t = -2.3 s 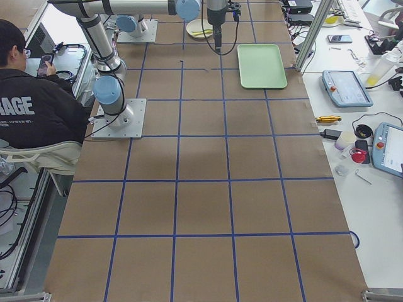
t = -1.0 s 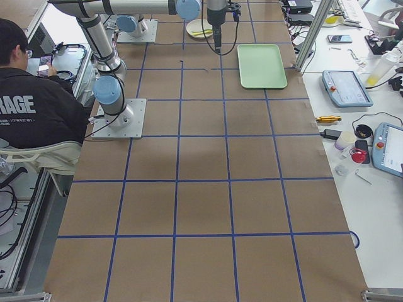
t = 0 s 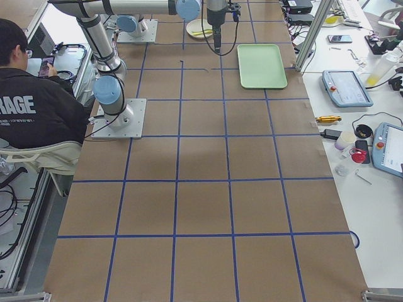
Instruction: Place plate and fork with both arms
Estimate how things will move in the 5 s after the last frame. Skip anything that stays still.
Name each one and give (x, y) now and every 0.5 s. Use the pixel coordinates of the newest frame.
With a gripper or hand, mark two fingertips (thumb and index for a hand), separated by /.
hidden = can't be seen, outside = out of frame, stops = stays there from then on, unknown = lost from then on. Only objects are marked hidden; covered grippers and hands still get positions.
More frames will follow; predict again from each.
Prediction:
white round plate: (201, 29) (201, 29) (201, 29) (202, 29) (205, 30) (209, 30) (224, 36) (241, 44) (252, 51) (254, 58) (257, 60)
yellow plastic fork: (203, 33) (203, 33) (203, 33) (204, 33) (206, 33) (209, 34) (225, 40) (242, 48) (253, 55) (254, 62) (257, 64)
pale green spoon: (201, 28) (201, 28) (201, 28) (202, 28) (205, 29) (209, 29) (224, 36) (241, 44) (252, 52) (253, 59) (256, 61)
robot's left gripper: outside outside/(214, 1) (203, 10)/(205, 17) (200, 17)/(202, 22) (201, 20)/(201, 21) (206, 19)/(206, 20) (222, 23)/(223, 23) (244, 32)/(244, 32) (251, 46)/(251, 46) (253, 51)/(253, 51) (257, 50)/(257, 51)

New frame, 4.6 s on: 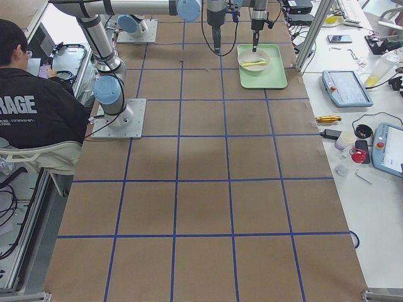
robot's left gripper: (255, 50)/(255, 51) (258, 50)/(258, 51) (259, 51)/(259, 51) (260, 48)/(261, 50) (248, 27)/(249, 33) outside/(227, 5) outside outside/(209, 1) stops
robot's right gripper: (216, 42)/(217, 54) (216, 42)/(217, 54) (216, 42)/(217, 54) (216, 42)/(217, 54) (216, 42)/(217, 54) (216, 42)/(217, 54) (216, 42)/(217, 54) (216, 41)/(217, 53) (217, 42)/(218, 54) (227, 42)/(228, 54) (251, 47)/(253, 58)

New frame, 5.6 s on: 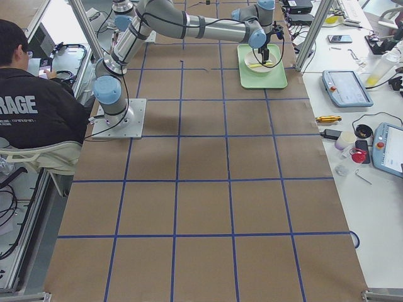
dark smartphone: (45, 69) (45, 69) (46, 69) (47, 69) (48, 68) (52, 68) (56, 67) stops
seated person's hand: (45, 70)/(54, 71) (45, 70)/(54, 71) (45, 71)/(54, 71) (45, 71)/(54, 71) (46, 71)/(55, 71) (50, 70)/(59, 70) (55, 69)/(62, 69) stops
robot's right gripper: (260, 54)/(263, 64) (259, 60)/(261, 66) (259, 63)/(261, 69) (259, 64)/(261, 69) (259, 65)/(260, 70) (258, 65)/(259, 70) (258, 66)/(259, 70) (258, 67)/(258, 70) (257, 66)/(258, 70) stops

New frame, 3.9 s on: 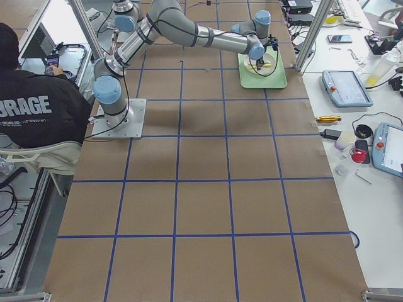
yellow plastic fork: (259, 66) (259, 66) (259, 66) (259, 66) (260, 66) (262, 64) (262, 71) (262, 78) (261, 83) stops
dark smartphone: (52, 64) (54, 65) (55, 65) (56, 63) (55, 57) (56, 55) (57, 57) (58, 60) (60, 63) (59, 66) (56, 68)
seated person's hand: (52, 65)/(60, 66) (53, 66)/(61, 66) (54, 66)/(63, 67) (54, 66)/(62, 66) (50, 61)/(59, 61) (49, 57)/(59, 58) (51, 59)/(61, 60) (53, 61)/(62, 62) (55, 64)/(64, 65) (54, 68)/(63, 68) (49, 71)/(59, 72)
robot's right gripper: (257, 66)/(258, 70) (256, 65)/(257, 68) (255, 64)/(256, 68) (253, 66)/(254, 69) (253, 67)/(254, 69) (256, 64)/(257, 66) (264, 76)/(264, 79) (259, 81)/(259, 83) (254, 81)/(255, 86) (250, 65)/(253, 76) (234, 46)/(236, 58)

